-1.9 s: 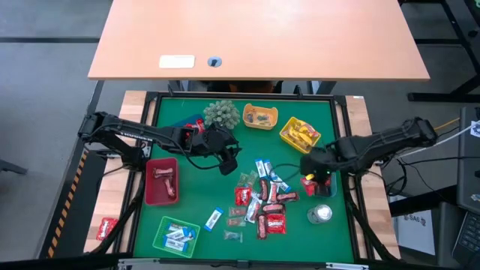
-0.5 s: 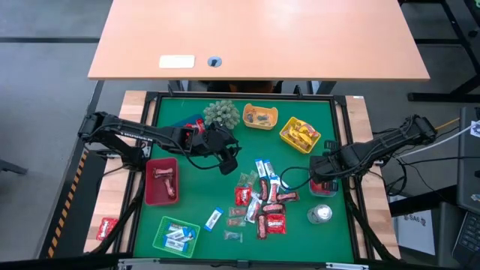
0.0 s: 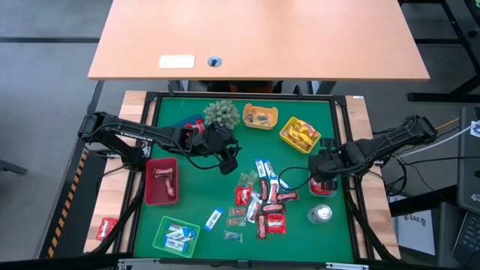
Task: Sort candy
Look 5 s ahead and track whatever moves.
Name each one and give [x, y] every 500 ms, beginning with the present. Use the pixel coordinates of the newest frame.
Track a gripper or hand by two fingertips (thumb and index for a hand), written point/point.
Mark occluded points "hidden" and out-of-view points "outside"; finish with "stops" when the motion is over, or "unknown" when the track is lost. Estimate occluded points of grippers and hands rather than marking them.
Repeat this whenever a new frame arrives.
blue and white candy bar: [269, 170] [269, 170] [269, 170] [269, 170] hidden hidden hidden hidden hidden hidden [250, 170]
human hand: outside outside [350, 1]/[343, 2] [386, 17]/[368, 16] [422, 43]/[396, 36] outside outside outside outside outside outside
robot's left gripper: [239, 143]/[241, 149] [239, 143]/[241, 148] [239, 143]/[241, 148] [239, 143]/[241, 149] [239, 143]/[241, 149] [239, 143]/[241, 149] [239, 143]/[241, 149] [239, 143]/[241, 149] [239, 143]/[241, 149] [238, 143]/[240, 149] [216, 142]/[218, 148]
robot's right gripper: [318, 169]/[318, 161] [293, 177]/[293, 168] [280, 169]/[281, 161] [275, 168]/[278, 156] [268, 176]/[273, 162] [267, 178]/[272, 165] [269, 180]/[274, 167] [271, 180]/[274, 172] [271, 177]/[273, 173] [268, 176]/[269, 171] [259, 174]/[260, 168]

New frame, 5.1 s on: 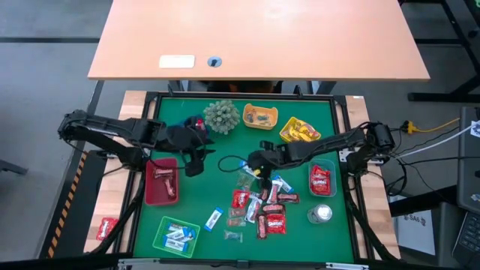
blue and white candy bar: [250, 170] [240, 167] [229, 164] [221, 162] [222, 161] [221, 166] [201, 194] [188, 208] [184, 218] [185, 226] [186, 235]
robot's left gripper: [215, 145]/[215, 151] [218, 157]/[218, 164] [221, 158]/[219, 165] [222, 158]/[221, 165] [222, 161]/[222, 163] [221, 164]/[221, 165] [196, 196]/[196, 197] [183, 209]/[184, 210] [182, 215]/[182, 216] [168, 230]/[169, 231] [173, 222]/[178, 228]
robot's right gripper: [254, 170]/[255, 165] [236, 162]/[237, 156] [231, 166]/[230, 161] [227, 167]/[226, 161] [227, 167]/[226, 161] [227, 167]/[225, 158] [241, 172]/[239, 163] [244, 166]/[244, 156] [257, 171]/[256, 161] [261, 173]/[261, 164] [258, 168]/[259, 158]

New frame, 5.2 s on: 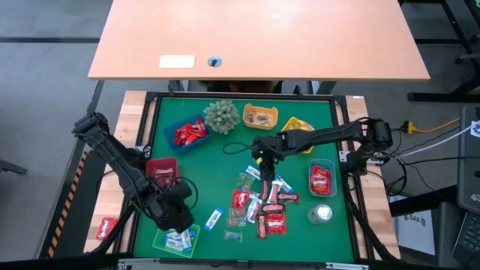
blue and white candy bar: [254, 173] [254, 173] [254, 173] [255, 174] [256, 172] [249, 173] [240, 177] [238, 178] stops
robot's left gripper: [187, 210]/[191, 216] [200, 191]/[204, 197] [202, 188]/[205, 194] [204, 183]/[207, 190] [210, 181]/[212, 189] [222, 177]/[222, 186] [233, 175]/[231, 183] [234, 172]/[232, 181] [234, 173]/[233, 178] stops
robot's right gripper: [260, 170]/[261, 161] [257, 176]/[258, 167] [258, 180]/[259, 171] [259, 179]/[260, 173] [260, 176]/[260, 170] [252, 183]/[252, 177] [247, 184]/[244, 179] [245, 184]/[242, 178] stops

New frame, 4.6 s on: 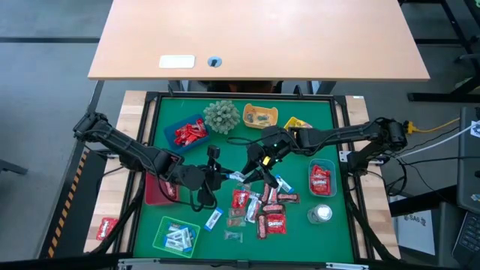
blue and white candy bar: [237, 177] [236, 177] hidden hidden hidden [173, 237] stops
robot's left gripper: [234, 175]/[234, 176] [233, 176]/[233, 177] [226, 193]/[226, 194] [189, 234]/[189, 235] [169, 228]/[171, 231] [175, 219]/[180, 224] [208, 203]/[213, 207] [215, 214]/[220, 220] stops
robot's right gripper: [243, 181]/[240, 175] [243, 181]/[241, 174] [246, 181]/[244, 168] [254, 182]/[253, 169] stops

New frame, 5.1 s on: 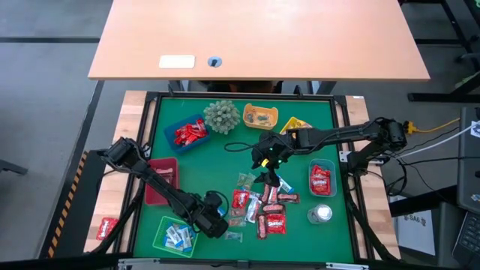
blue and white candy bar: [215, 218] [219, 217] [221, 217] [221, 217] [221, 218] [221, 218] [221, 218] [219, 218] [209, 229] [182, 237] [181, 235]
robot's left gripper: [216, 215]/[218, 217] [219, 213]/[221, 216] [221, 212]/[222, 214] [219, 213]/[222, 220] [221, 213]/[224, 221] [220, 212]/[223, 220] [221, 214]/[222, 218] [220, 215]/[220, 218] [211, 230]/[211, 233] [174, 242]/[174, 245] [173, 238]/[175, 244]
robot's right gripper: [254, 182]/[252, 169] [254, 182]/[252, 169] [255, 182]/[253, 169] [255, 182]/[253, 169] [255, 182]/[253, 169] [255, 181]/[253, 168] [255, 181]/[253, 168] [255, 181]/[253, 168] [256, 189]/[254, 175] [259, 198]/[257, 182] [269, 189]/[267, 174]

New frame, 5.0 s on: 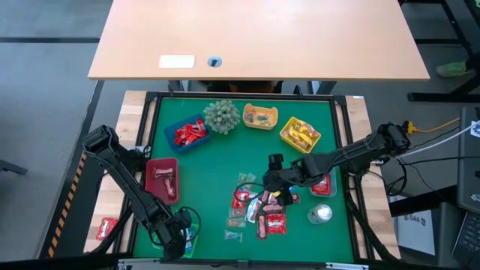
brown chocolate bar: [266, 193] hidden hidden hidden [239, 194] [234, 193] [232, 192] stops
robot's left gripper: [173, 238]/[175, 244] [177, 235]/[180, 243] [180, 233]/[183, 241] [196, 229]/[199, 237] [219, 210]/[221, 219] [230, 192]/[231, 202] [232, 190]/[233, 199] [229, 189]/[230, 198] stops
robot's right gripper: [269, 189]/[267, 174] [270, 193]/[261, 181] [269, 193]/[262, 184] [267, 189]/[265, 186] [248, 191]/[247, 187] [237, 192]/[236, 187] [233, 193]/[232, 188] [233, 193]/[233, 188] [235, 192]/[235, 188] [234, 193]/[233, 188] [231, 194]/[230, 189]

